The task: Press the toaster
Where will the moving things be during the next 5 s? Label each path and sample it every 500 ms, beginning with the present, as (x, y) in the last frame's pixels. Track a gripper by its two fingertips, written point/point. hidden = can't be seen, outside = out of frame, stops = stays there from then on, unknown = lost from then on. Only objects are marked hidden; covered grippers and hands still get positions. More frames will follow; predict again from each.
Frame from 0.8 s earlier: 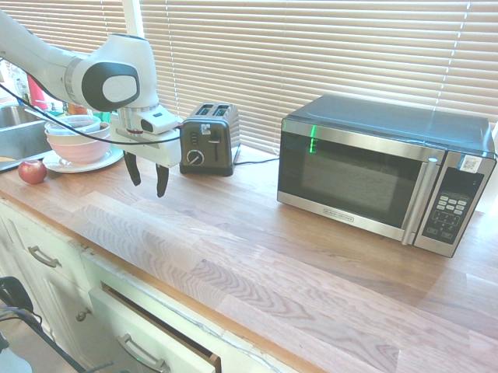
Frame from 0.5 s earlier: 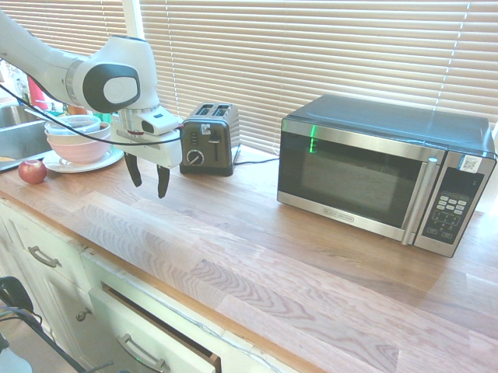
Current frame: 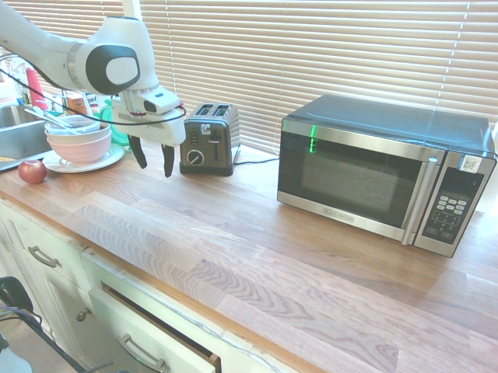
toaster lever: (214, 142) (214, 142) (214, 142) (214, 142) (214, 142) (214, 142) (214, 143) (214, 143) (214, 145) (215, 150) (215, 156)
gripper: (171, 169)/(148, 161) (201, 149)/(179, 143) (213, 133)/(192, 127) (218, 136)/(196, 131) (221, 134)/(202, 129) (219, 131)/(208, 128) (216, 131)/(215, 131) (216, 135)/(216, 135) (214, 138)/(214, 138) (214, 149)/(214, 149) (215, 152)/(215, 152)

